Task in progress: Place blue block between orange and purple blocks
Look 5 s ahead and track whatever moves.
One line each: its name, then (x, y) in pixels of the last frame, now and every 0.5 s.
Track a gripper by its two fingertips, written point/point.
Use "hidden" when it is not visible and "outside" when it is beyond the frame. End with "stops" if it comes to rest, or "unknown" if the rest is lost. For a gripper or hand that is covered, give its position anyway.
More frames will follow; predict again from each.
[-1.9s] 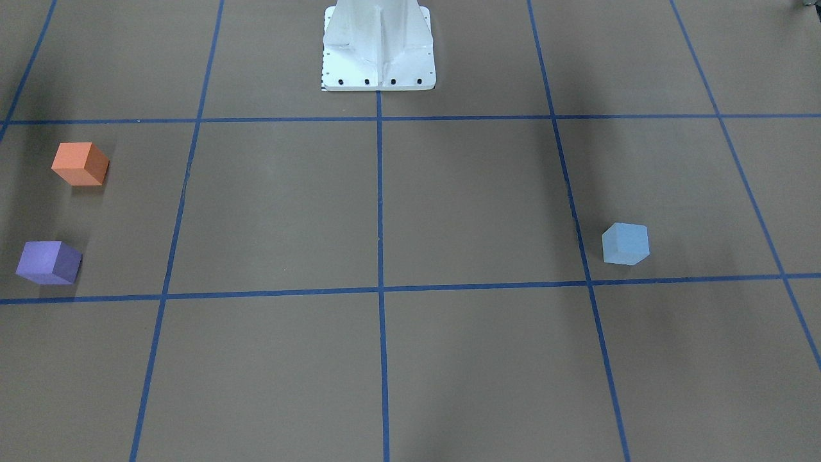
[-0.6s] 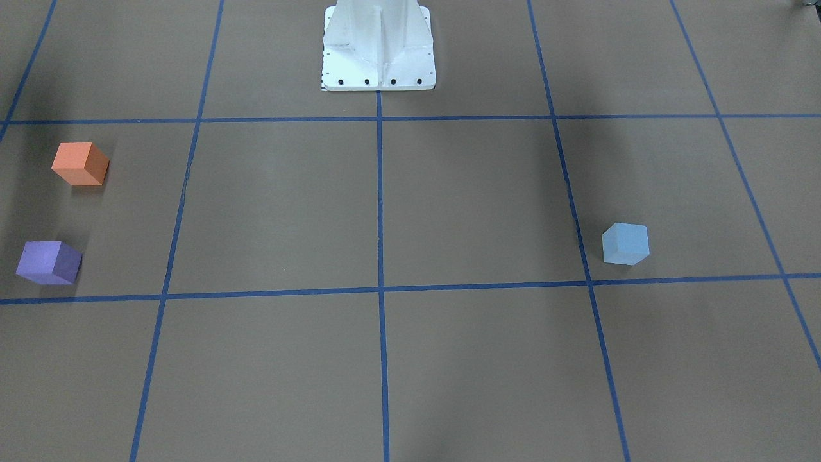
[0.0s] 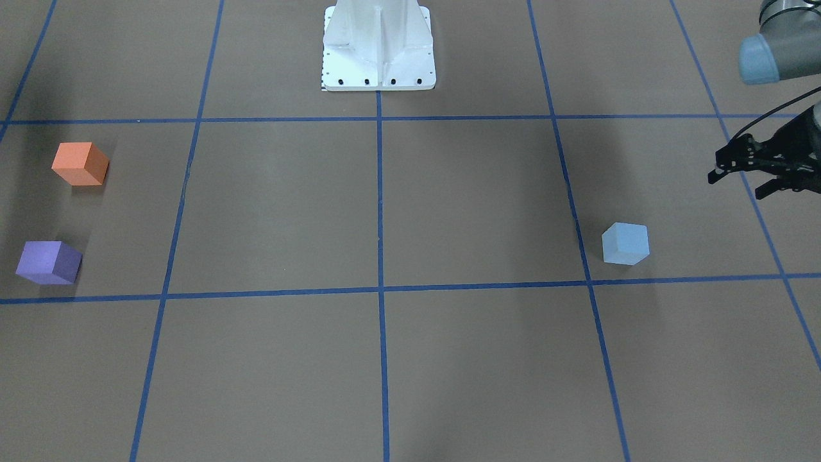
light blue block: (625, 244) (625, 244) (625, 244) (617, 245) (608, 247) (517, 239) (441, 223) (382, 208) stops
robot's left gripper: (756, 194)/(712, 180) (669, 218)/(625, 209) (648, 228)/(605, 220) (645, 250)/(604, 243) (626, 251)/(600, 247) (532, 243)/(507, 243) (436, 212)/(410, 215) (395, 207)/(368, 210) (406, 200)/(360, 202) (531, 203)/(482, 198) (751, 212)/(698, 199)
robot's right gripper: outside outside outside outside outside outside outside outside outside outside (109, 183)/(51, 200)

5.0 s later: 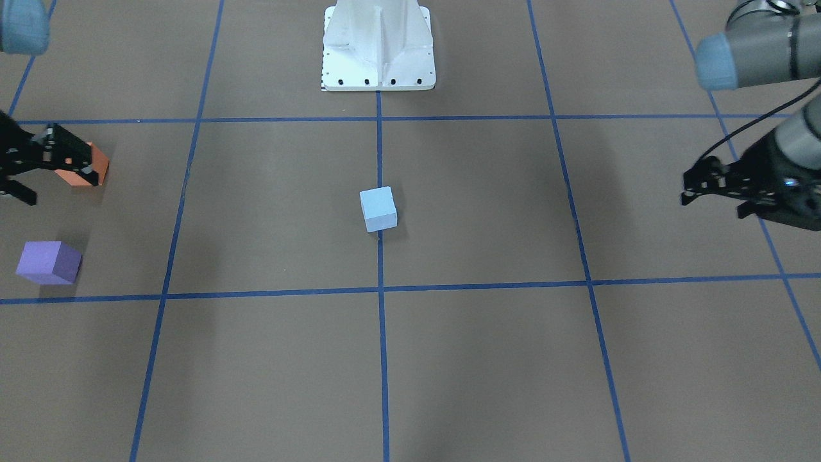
light blue block: (378, 209) (378, 209) (378, 209) (378, 209) (378, 209) (360, 207) (294, 202) (180, 195) (65, 189) (57, 199) (50, 209)
robot's left gripper: (734, 213)/(682, 201) outside outside outside outside outside outside outside stops
robot's right gripper: (96, 183)/(37, 201) (278, 169)/(226, 184) (377, 184)/(329, 196) (406, 201)/(362, 212) (401, 209)/(358, 218) (392, 211)/(366, 216) (319, 205)/(289, 210) (186, 201)/(154, 205) (84, 192)/(53, 193) (63, 206)/(34, 207) (63, 213)/(35, 214)

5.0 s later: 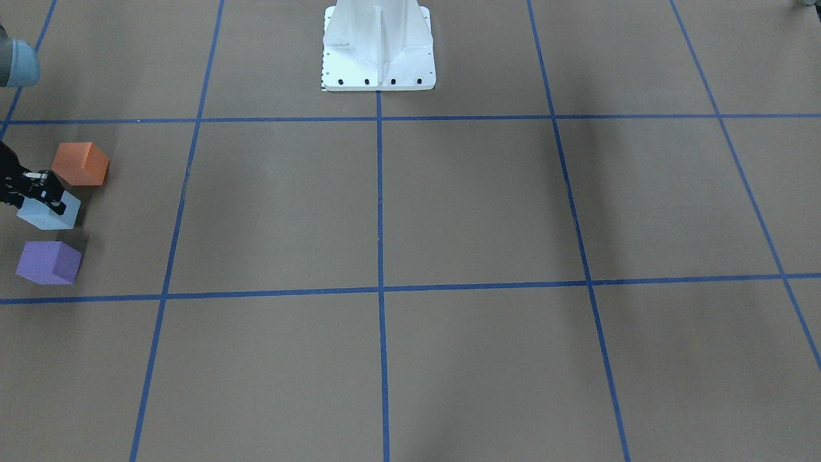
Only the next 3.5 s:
robot's right gripper: (63, 213)/(35, 214) (73, 206)/(26, 209) (23, 194)/outside outside outside stops

